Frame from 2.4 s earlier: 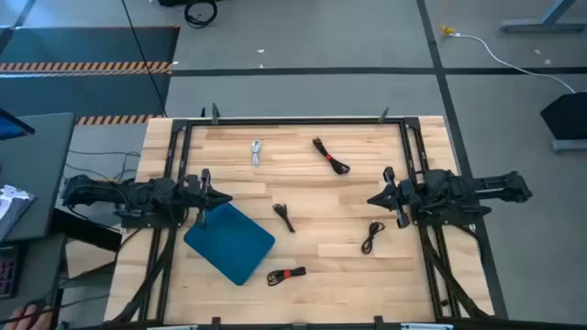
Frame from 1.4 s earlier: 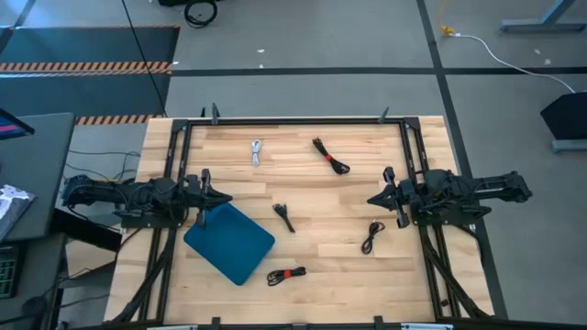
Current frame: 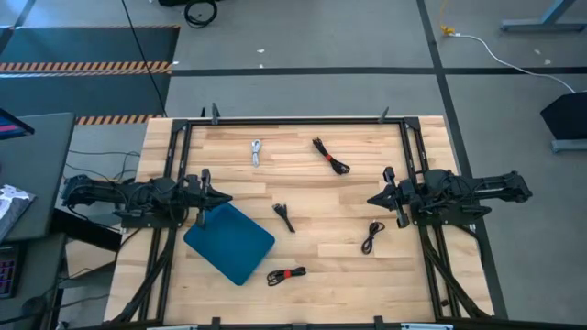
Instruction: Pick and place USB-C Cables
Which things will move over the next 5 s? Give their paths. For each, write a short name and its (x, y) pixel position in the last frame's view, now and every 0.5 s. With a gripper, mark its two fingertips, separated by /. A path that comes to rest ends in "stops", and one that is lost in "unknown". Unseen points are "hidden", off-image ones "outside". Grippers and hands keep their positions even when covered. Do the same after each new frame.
robot's left gripper: (232, 198)/(232, 199) (232, 197)/(232, 198) (225, 188)/(225, 189) (217, 167)/(217, 173) (227, 159)/(230, 168) (244, 156)/(249, 165) (237, 145)/(244, 152) (235, 148)/(242, 155) (234, 147)/(241, 154) (237, 150)/(243, 157) (239, 152)/(245, 159)
robot's right gripper: (367, 202)/(367, 201) (367, 202)/(367, 201) (367, 201)/(367, 200) (372, 195)/(372, 194) (377, 181)/(377, 178) (363, 170)/(363, 157) (323, 150)/(327, 139) (311, 153)/(316, 144) (325, 165)/(330, 156) (335, 166)/(340, 158) (337, 168)/(342, 161)

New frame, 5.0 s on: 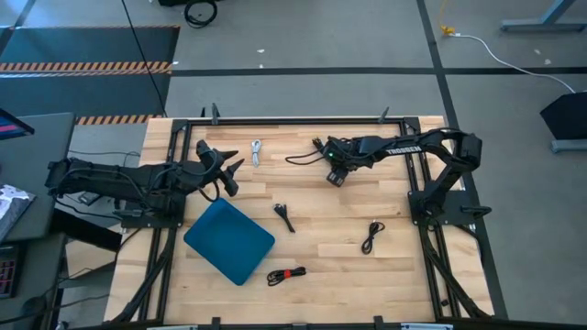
long black cable with red tie: (331, 158) (329, 159) (314, 166) (287, 183) (271, 201) (260, 220) (264, 210) (265, 205) (265, 202) (262, 203) (260, 206)
robot's left gripper: (239, 152)/(245, 159) (239, 152)/(245, 159) (239, 152)/(245, 159) (235, 150)/(241, 158) (240, 160)/(243, 170) (241, 162)/(243, 172) (246, 184)/(245, 195) (252, 191)/(250, 207) (250, 194)/(249, 211) (248, 196)/(248, 206) (245, 201)/(246, 203)
robot's right gripper: (337, 168)/(342, 161) (340, 168)/(342, 165) (329, 169)/(329, 169) (303, 186)/(304, 186) (292, 203)/(292, 203) (283, 227)/(283, 226) (284, 210)/(284, 210) (285, 203)/(285, 203) (282, 202)/(282, 202) (280, 202)/(280, 201) (282, 207)/(282, 200)

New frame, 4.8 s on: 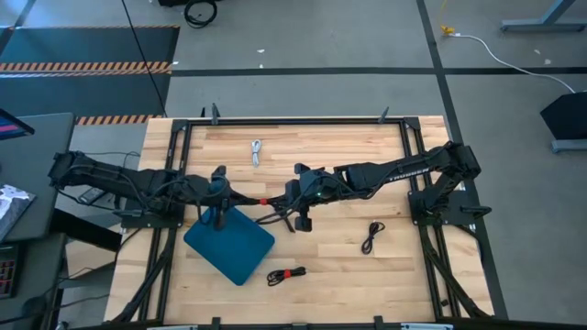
long black cable with red tie: (261, 202) (255, 222) (238, 232) (234, 236) (233, 239) stops
small black cable: (283, 216) (283, 216) (283, 216) (283, 216) (283, 216) (283, 216) (284, 216) (283, 214) (278, 217) (266, 226) (253, 234)
robot's left gripper: (248, 199)/(248, 201) (240, 222)/(240, 223) (219, 232)/(219, 234) (216, 232)/(216, 239) (228, 222)/(228, 233) (239, 212)/(239, 223) stops
robot's right gripper: (279, 204)/(279, 201) (292, 211)/(292, 200) (299, 212)/(298, 200) (301, 218)/(300, 206) (293, 222)/(293, 210) (292, 231)/(293, 220) (289, 231)/(291, 221) (287, 228)/(289, 218) (292, 215)/(292, 215) (271, 231)/(271, 230) (269, 239)/(269, 238)

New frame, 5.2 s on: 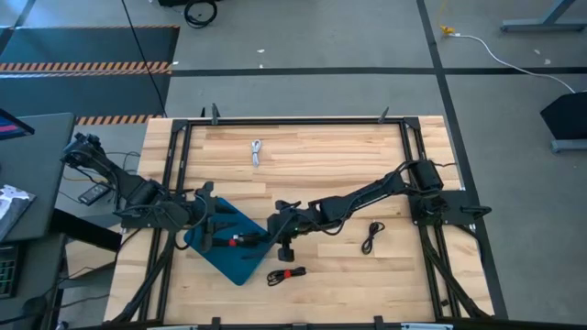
small black cable: (249, 237) (251, 246) (252, 255) stops
short black cable with red tie: (285, 275) (285, 275) (285, 275) (285, 275) (282, 277) (279, 278) (254, 257) (253, 251) (251, 246) stops
robot's right gripper: (265, 239)/(264, 237) (266, 243)/(265, 232) (294, 263)/(290, 249) (299, 277)/(296, 263) (298, 273)/(297, 266) (292, 273)/(291, 271) (265, 255)/(265, 252) (263, 247)/(263, 244) (263, 243)/(263, 240) (262, 244)/(260, 236) (289, 235)/(288, 220)

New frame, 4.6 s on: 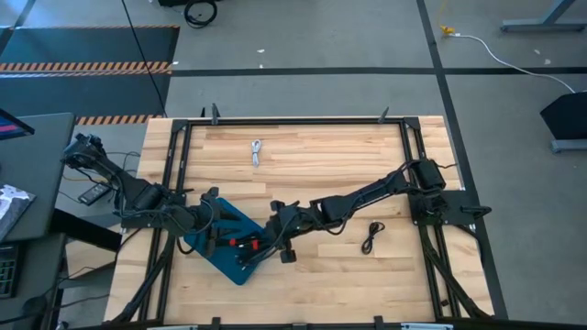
robot's left gripper: (241, 220)/(241, 231) (243, 205)/(245, 216) (247, 195)/(249, 206) (251, 188)/(253, 200) (244, 150)/(250, 158) (247, 152)/(253, 159) (256, 144)/(263, 150) (253, 139)/(259, 145) (248, 140)/(255, 144) (253, 150)/(261, 152) (252, 155)/(260, 157)
robot's right gripper: (262, 244)/(260, 234) (301, 232)/(300, 217) (351, 231)/(354, 218) (368, 238)/(372, 225) (371, 239)/(376, 226) (361, 233)/(367, 220) (370, 222)/(376, 211) (357, 200)/(366, 188) (366, 173)/(376, 161) stops

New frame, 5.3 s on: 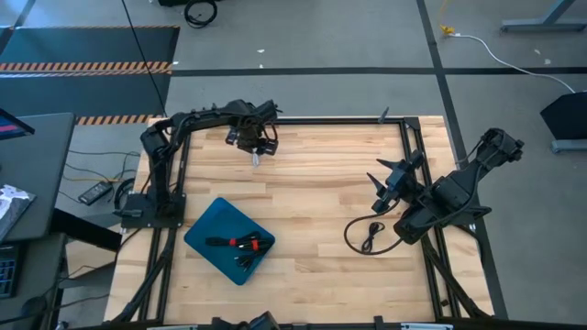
white cable: (256, 152) (256, 152) (256, 152) (256, 152) (257, 152) (258, 152) (260, 148) (262, 154) (262, 183) hidden hidden
robot's left gripper: (253, 153)/(260, 155) (252, 154)/(259, 156) (252, 156)/(260, 158) (253, 160)/(261, 162) (255, 157)/(263, 159) (257, 158)/(259, 158) (260, 157)/(262, 157) (261, 161)/(262, 162) (261, 183)/(262, 185) (258, 197)/(259, 199) (251, 222)/(251, 224)

